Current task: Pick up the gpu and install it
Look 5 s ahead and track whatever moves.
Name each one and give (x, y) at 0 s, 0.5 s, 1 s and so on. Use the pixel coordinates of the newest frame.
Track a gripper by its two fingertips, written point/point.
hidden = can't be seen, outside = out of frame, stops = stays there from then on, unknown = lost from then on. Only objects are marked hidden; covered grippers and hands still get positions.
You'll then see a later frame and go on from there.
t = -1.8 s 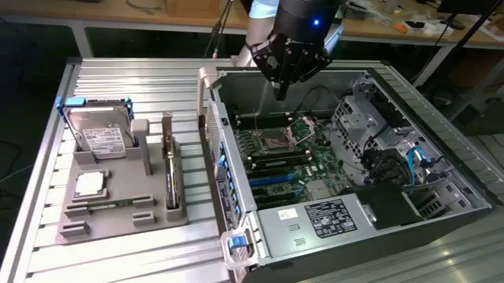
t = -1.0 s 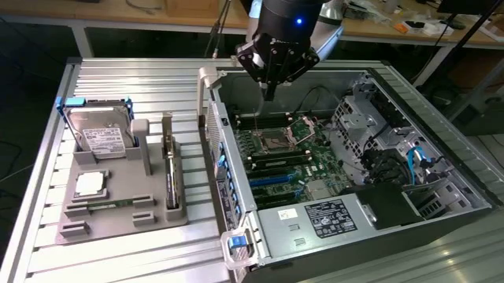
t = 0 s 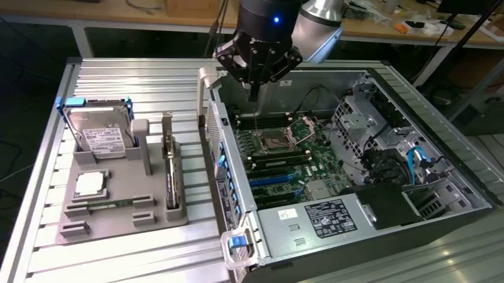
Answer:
gripper: (251, 98)/(251, 98) (237, 98)/(237, 98) (226, 99)/(226, 99) (211, 100)/(211, 100) (199, 100)/(198, 100) (186, 101)/(185, 101) (169, 102)/(169, 102) (154, 103)/(154, 103) (148, 103)/(148, 103) stops

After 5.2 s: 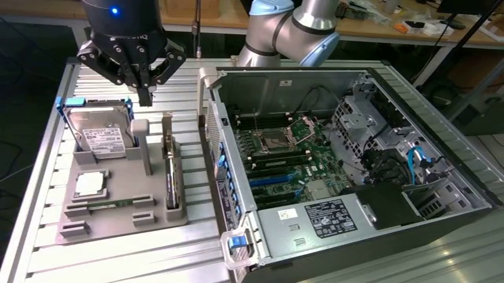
gripper: (148, 103)/(148, 103) (153, 103)/(143, 103) (159, 102)/(136, 103) (161, 104)/(138, 105) (163, 113)/(140, 114) (165, 118)/(141, 119) (168, 120)/(145, 121) (173, 123)/(150, 123) (174, 128)/(152, 128) (176, 139)/(153, 139) (178, 146)/(156, 147)

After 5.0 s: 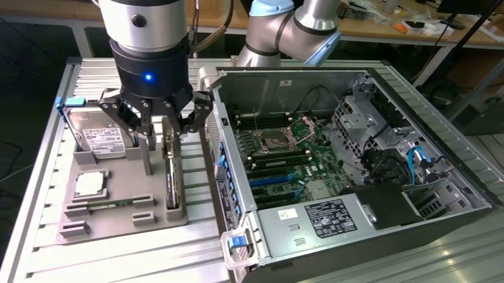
gripper: (178, 146)/(156, 147) (180, 149)/(158, 150) (181, 153)/(159, 155) (182, 156)/(161, 158) (182, 159)/(161, 162) (182, 163)/(162, 166) (182, 167)/(162, 169) (182, 168)/(163, 170) (182, 164)/(163, 165) (181, 166)/(162, 168) (180, 171)/(162, 173)

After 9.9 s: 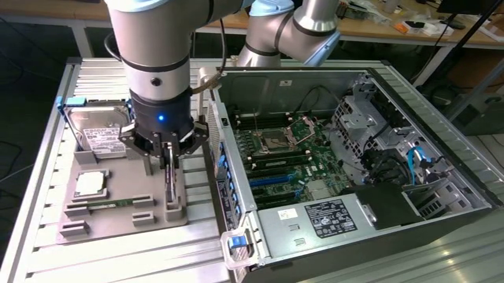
graphics card: (169, 166) (170, 161) (170, 155) (170, 148) (169, 140) (169, 133) (168, 123) (167, 111) (167, 99) (168, 88) (186, 83)
gripper: (178, 164)/(168, 165) (178, 158)/(168, 159) (178, 153)/(167, 154) (177, 148)/(167, 149) (177, 141)/(166, 142) (176, 131)/(165, 132) (176, 124)/(164, 124) (175, 112)/(162, 112) (174, 96)/(161, 97) (174, 81)/(160, 81) (192, 79)/(179, 79)

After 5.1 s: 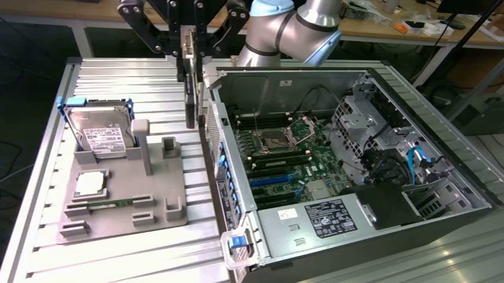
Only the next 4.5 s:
graphics card: (191, 83) (203, 82) (217, 82) (232, 83) (248, 84) (263, 85) (278, 85) (293, 86) (308, 89) (319, 91)
gripper: (196, 79)/(182, 79) (209, 78)/(196, 78) (224, 77)/(211, 78) (240, 77)/(227, 77) (255, 78)/(243, 78) (273, 78)/(261, 78) (288, 78)/(277, 78) (302, 78)/(292, 79) (318, 81)/(308, 81) (330, 83)/(320, 83)

